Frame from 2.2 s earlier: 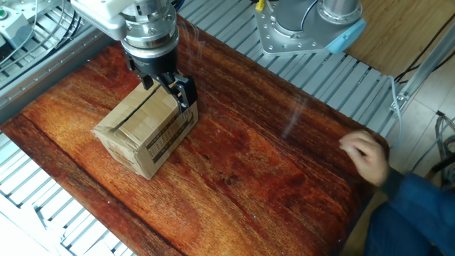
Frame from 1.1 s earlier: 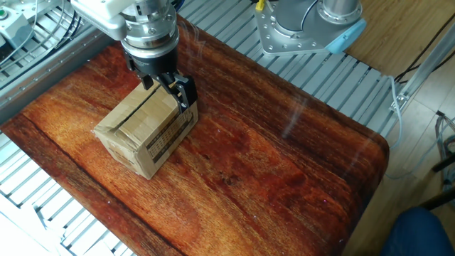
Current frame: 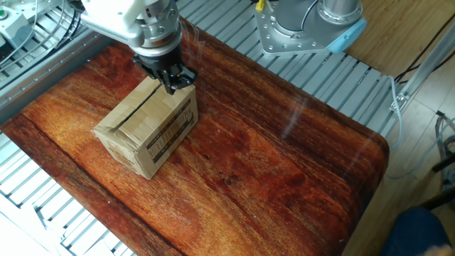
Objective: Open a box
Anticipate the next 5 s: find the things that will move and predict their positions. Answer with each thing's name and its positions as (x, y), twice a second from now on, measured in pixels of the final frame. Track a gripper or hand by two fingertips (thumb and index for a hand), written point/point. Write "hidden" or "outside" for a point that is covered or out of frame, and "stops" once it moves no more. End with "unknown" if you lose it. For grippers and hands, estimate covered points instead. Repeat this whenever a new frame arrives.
hand on the right: outside outside outside outside outside (418, 244)/(414, 236) (437, 248)/(432, 240) outside outside outside outside
gripper: (172, 87)/(172, 87) (166, 81)/(165, 81) (149, 81)/(148, 81) (152, 89)/(152, 88) (147, 92)/(146, 91) (150, 96)/(149, 96) (162, 97)/(161, 97) (175, 92)/(175, 92) (187, 92)/(186, 92) (192, 98)/(192, 98) (191, 105)/(191, 105)

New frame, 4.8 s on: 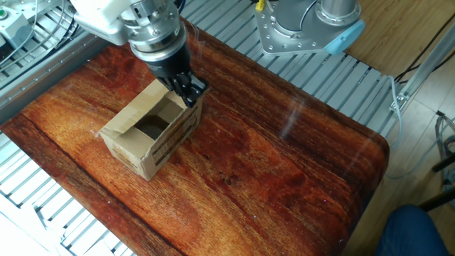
gripper: (192, 103)/(192, 102) (190, 111)/(190, 110) (187, 117)/(187, 116) (185, 120)/(185, 120) (184, 122)/(184, 122) (184, 125)/(183, 125) (184, 125)/(183, 125) (179, 115)/(178, 115) (173, 106)/(172, 106) (170, 103)/(170, 103) (173, 99)/(173, 99)

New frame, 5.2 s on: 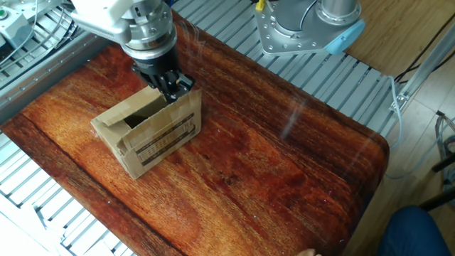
hand on the left: (319, 255)/(311, 250) (317, 253)/(310, 249) (312, 253)/(305, 250) (305, 254)/(298, 250) outside outside outside outside outside outside outside
hand on the right: outside outside outside outside (403, 200)/(399, 191) (309, 171)/(306, 162) (214, 142)/(214, 133) (228, 141)/(226, 135) (245, 141)/(240, 138) (262, 141)/(255, 142) (250, 140)/(245, 119)
gripper: (174, 99)/(173, 98) (177, 111)/(177, 111) (175, 124)/(175, 124) (171, 132)/(170, 132) (169, 139)/(168, 138) (169, 143)/(169, 142) (169, 143)/(169, 143) (167, 141)/(167, 141) (166, 135)/(165, 135) (159, 121)/(159, 121) (153, 112)/(152, 112)

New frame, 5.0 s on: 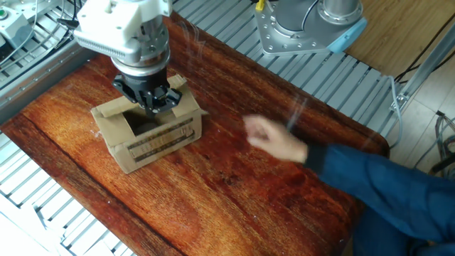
hand on the right: (250, 140)/(245, 119) (206, 129)/(194, 100) (206, 130)/(194, 100) (206, 131)/(195, 100) (206, 130)/(195, 100) (206, 130)/(195, 100) (206, 130)/(195, 100) stops
gripper: (152, 112)/(152, 112) (153, 109)/(152, 109) (155, 109)/(154, 109) (159, 105)/(159, 105) (166, 89)/(165, 89) (166, 76)/(166, 76) (151, 73)/(151, 73) (146, 82)/(145, 82) (147, 84)/(147, 84) (156, 79)/(156, 79) (149, 74)/(149, 74)

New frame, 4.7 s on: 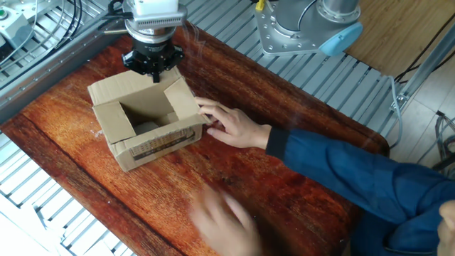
hand on the left: (225, 196)/(205, 186) (181, 139)/(168, 142) (170, 126)/(155, 131) (167, 123)/(152, 129) (163, 124)/(150, 128) (162, 124)/(150, 129) (164, 123)/(151, 131) (167, 125)/(154, 130) (175, 131)/(161, 127) (174, 134)/(159, 129) (175, 135)/(162, 130)
hand on the right: (208, 131)/(196, 100) (210, 132)/(195, 100) (211, 133)/(194, 100) (233, 165)/(220, 140) (242, 189)/(234, 184) (243, 192)/(236, 191) stops
gripper: (156, 77)/(155, 78) (147, 74)/(146, 74) (142, 79)/(142, 79) (144, 75)/(143, 75) (144, 78)/(143, 78) (144, 85)/(144, 85) (146, 84)/(145, 84) (146, 73)/(145, 73) (146, 85)/(145, 85) (157, 102)/(157, 102) (169, 108)/(169, 108)

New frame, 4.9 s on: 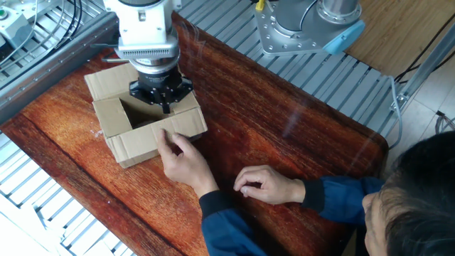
cardboard box: (146, 112) (156, 104) (157, 104) (155, 107) stops
hand on the right: (242, 189)/(235, 188) (242, 189)/(235, 188) (241, 186)/(232, 179) (241, 182)/(229, 168) (240, 181)/(228, 165) (240, 181)/(228, 167) stops
gripper: (168, 108)/(168, 108) (181, 104)/(181, 105) (190, 97)/(190, 97) (204, 94)/(204, 94) (204, 90)/(203, 90) (204, 88)/(204, 88) (204, 90)/(203, 90) (202, 92)/(202, 92) (203, 81)/(202, 81) (183, 77)/(182, 77) (167, 79)/(167, 79)

